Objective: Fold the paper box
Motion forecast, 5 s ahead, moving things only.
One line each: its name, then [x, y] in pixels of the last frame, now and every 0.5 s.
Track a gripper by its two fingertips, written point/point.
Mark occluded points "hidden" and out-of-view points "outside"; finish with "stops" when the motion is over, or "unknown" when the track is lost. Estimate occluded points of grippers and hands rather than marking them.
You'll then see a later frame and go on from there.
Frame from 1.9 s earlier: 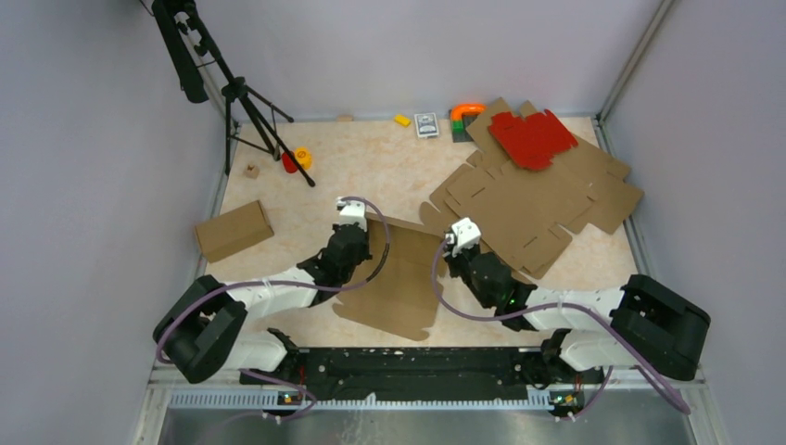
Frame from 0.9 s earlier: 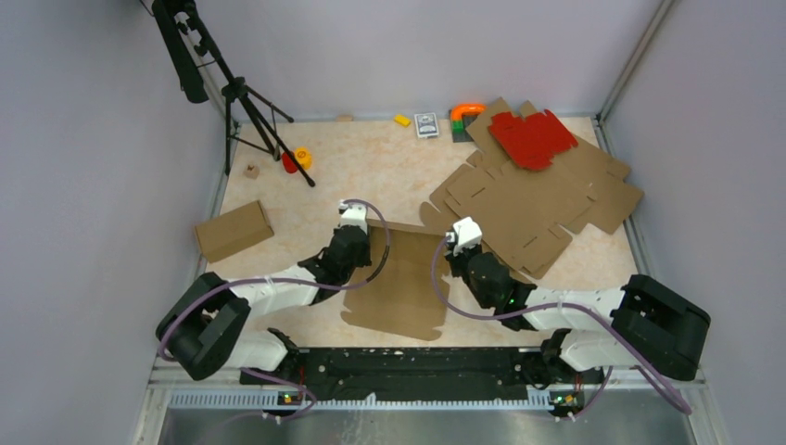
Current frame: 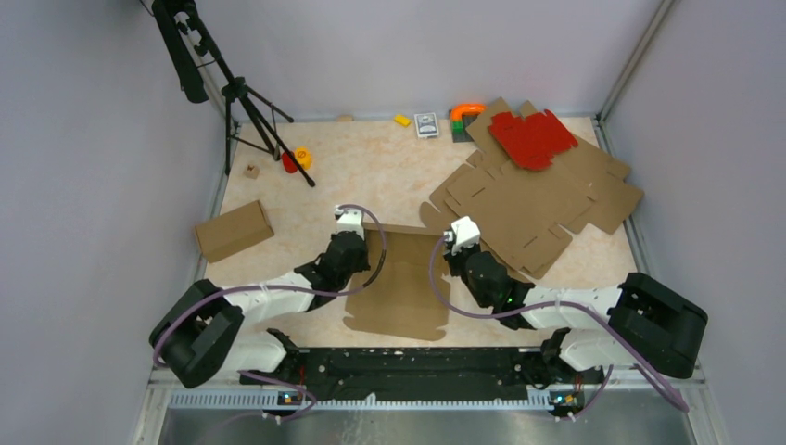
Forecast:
robot's left gripper: [360, 247]/[366, 247] [358, 254]/[367, 255] [358, 260]/[365, 261] [363, 261]/[365, 261] [348, 252]/[364, 252] [341, 219]/[361, 216] [354, 229]/[370, 226] [357, 234]/[367, 232] [359, 233]/[365, 232] [359, 236]/[365, 235] [359, 240]/[365, 239]
robot's right gripper: [447, 240]/[448, 239] [447, 240]/[448, 240] [446, 240]/[448, 240] [446, 239]/[447, 239] [446, 238]/[447, 238] [446, 238]/[447, 237] [446, 238]/[447, 237] [443, 241]/[447, 239] [436, 252]/[462, 237] [444, 209]/[467, 204] [439, 235]/[453, 234]

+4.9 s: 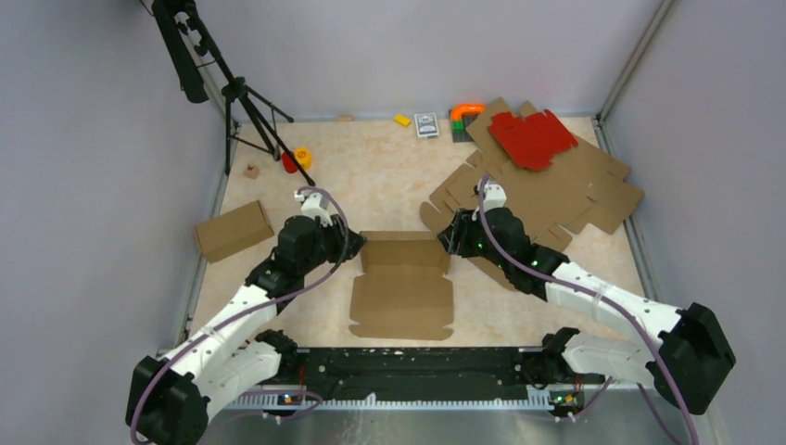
brown cardboard box with lid: [403, 285] [405, 284] [405, 284] [405, 284] [405, 284] [407, 286] [410, 289] [413, 283] [417, 281] stops
robot's left gripper: [359, 240]/[365, 239] [360, 243]/[366, 242] [358, 252]/[366, 251] [347, 242]/[369, 238] [355, 231]/[373, 227] [366, 231]/[375, 228] [365, 235]/[371, 233] [364, 234]/[368, 232] [368, 240]/[371, 241] [371, 250]/[375, 250] [372, 254]/[376, 255]
robot's right gripper: [439, 234]/[453, 233] [437, 245]/[452, 245] [440, 233]/[466, 235] [444, 215]/[468, 223] [441, 222]/[458, 228] [442, 224]/[451, 228] [444, 227]/[448, 229] [443, 223]/[447, 225] [447, 224]/[450, 225] [450, 228]/[453, 228] [453, 235]/[456, 235]

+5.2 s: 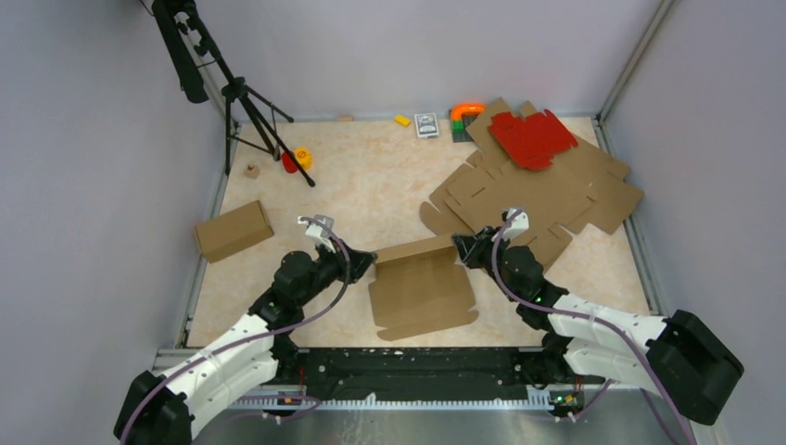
brown cardboard box with lid: [420, 286] [420, 288] [420, 288] [420, 286] [420, 286] [420, 285] [418, 278] [422, 269] [425, 265] [425, 263] [421, 259]
robot's left gripper: [373, 255]/[376, 255] [373, 256]/[377, 257] [370, 258]/[381, 259] [360, 240]/[380, 244] [385, 225]/[404, 236] [406, 230]/[418, 242] [402, 239]/[413, 245] [385, 244]/[396, 244] [386, 247]/[397, 246] [382, 257]/[393, 256] [373, 274]/[385, 273]
robot's right gripper: [453, 236]/[456, 236] [454, 237]/[457, 237] [437, 240]/[457, 237] [451, 256]/[479, 255] [466, 297]/[491, 302] [464, 310]/[489, 315] [466, 307]/[492, 313] [473, 295]/[500, 304] [453, 280]/[476, 292] [465, 272]/[491, 284] [471, 266]/[497, 272]

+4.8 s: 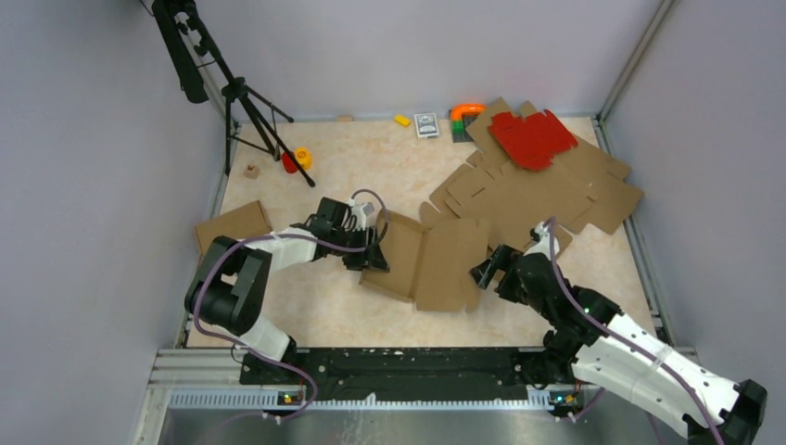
robot's left gripper: [378, 269]/[389, 268] [369, 281]/[383, 281] [387, 291]/[401, 292] [389, 303]/[406, 305] [366, 262]/[388, 267] [397, 188]/[413, 202] [412, 177]/[418, 192] [428, 194]/[430, 205] [428, 202]/[428, 203] [416, 208]/[416, 208] [404, 214]/[404, 214]
robot's right gripper: [472, 270]/[499, 280] [462, 273]/[487, 277] [436, 275]/[459, 269] [443, 273]/[470, 265] [452, 270]/[470, 265] [458, 274]/[472, 270] [458, 276]/[471, 273] [463, 275]/[469, 274] [470, 269]/[471, 269] [472, 263]/[474, 263] [465, 255]/[469, 256]

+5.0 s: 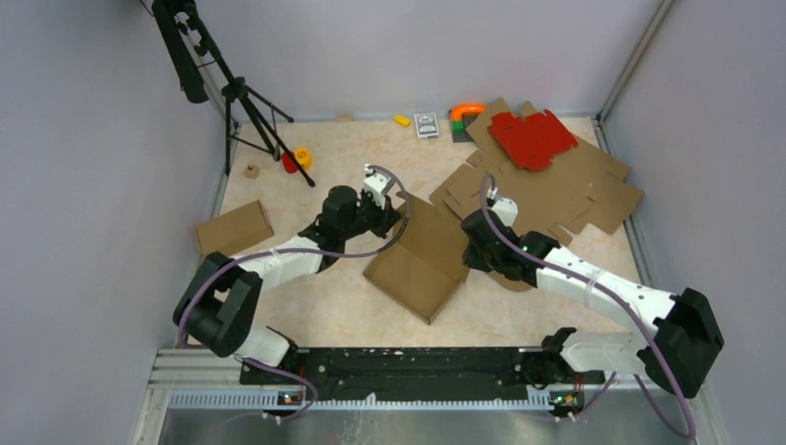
brown cardboard box with lid: [420, 258] [416, 261] [419, 267] [421, 272] [424, 270] [423, 266] [417, 241] [416, 243] [418, 249] [419, 258] [419, 258]
robot's left gripper: [403, 214]/[403, 214] [392, 221]/[392, 221] [392, 226]/[392, 226] [393, 232]/[393, 232] [393, 233]/[393, 233] [390, 234]/[390, 234] [379, 206]/[379, 206] [381, 216]/[381, 216] [382, 223]/[382, 223] [381, 240]/[381, 240] [379, 252]/[379, 252]
robot's right gripper: [465, 255]/[469, 256] [450, 253]/[462, 256] [453, 256]/[467, 257] [460, 266]/[478, 267] [475, 266]/[476, 266] [469, 261]/[469, 261] [461, 224]/[461, 224] [459, 230]/[459, 230] [459, 234]/[459, 234] [457, 251]/[461, 251] [447, 260]/[470, 256]

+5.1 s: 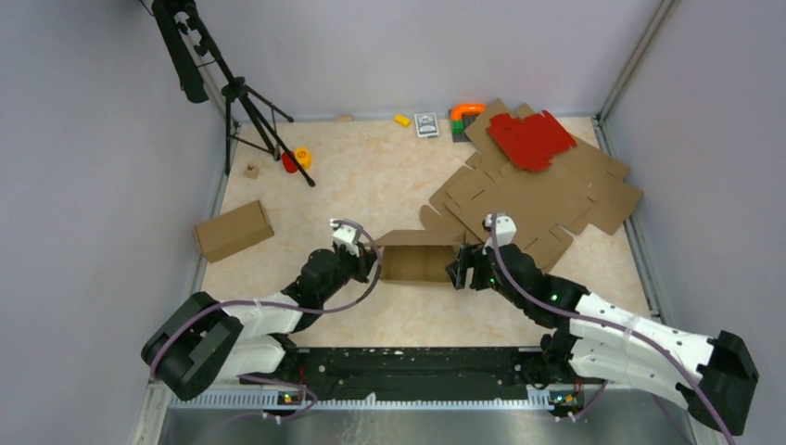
brown cardboard box with lid: [419, 258] [426, 244] [425, 243] [425, 243] [425, 243] [424, 243] [421, 241] [415, 234] [408, 239] [404, 251] [404, 261]
robot's left gripper: [379, 253]/[379, 253] [382, 250]/[382, 250] [364, 230]/[380, 236] [374, 222]/[385, 227] [377, 212]/[388, 217] [381, 204]/[389, 208] [387, 209]/[387, 209] [384, 201]/[384, 201] [374, 209]/[374, 209] [371, 220]/[371, 220] [370, 232]/[370, 232]
robot's right gripper: [447, 266]/[472, 261] [475, 280]/[502, 281] [475, 228]/[503, 230] [469, 222]/[489, 221] [470, 214]/[486, 213] [469, 211]/[475, 210] [469, 211]/[469, 211] [464, 207]/[464, 207] [450, 217]/[451, 217] [448, 233]/[448, 233] [446, 240]/[446, 240]

